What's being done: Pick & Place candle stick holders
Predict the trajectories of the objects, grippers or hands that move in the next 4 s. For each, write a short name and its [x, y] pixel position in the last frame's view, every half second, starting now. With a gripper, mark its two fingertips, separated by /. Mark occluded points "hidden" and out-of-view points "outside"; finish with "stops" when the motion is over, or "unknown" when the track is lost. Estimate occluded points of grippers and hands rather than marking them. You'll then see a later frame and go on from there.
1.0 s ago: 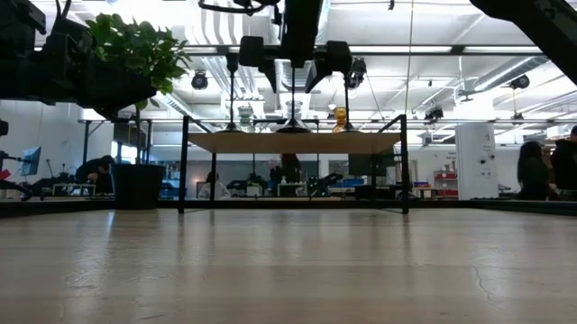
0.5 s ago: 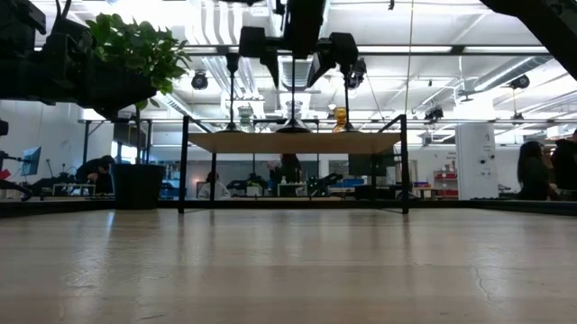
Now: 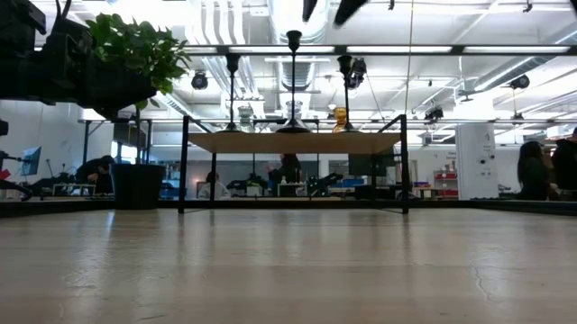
robot's right gripper: [302, 31]/[330, 35] outside [416, 14]/[416, 14] [449, 75]/[449, 75] [468, 116]/[468, 116] [469, 80]/[469, 80] [475, 49]/[475, 49] [474, 43]/[474, 43] [471, 45]/[471, 46]

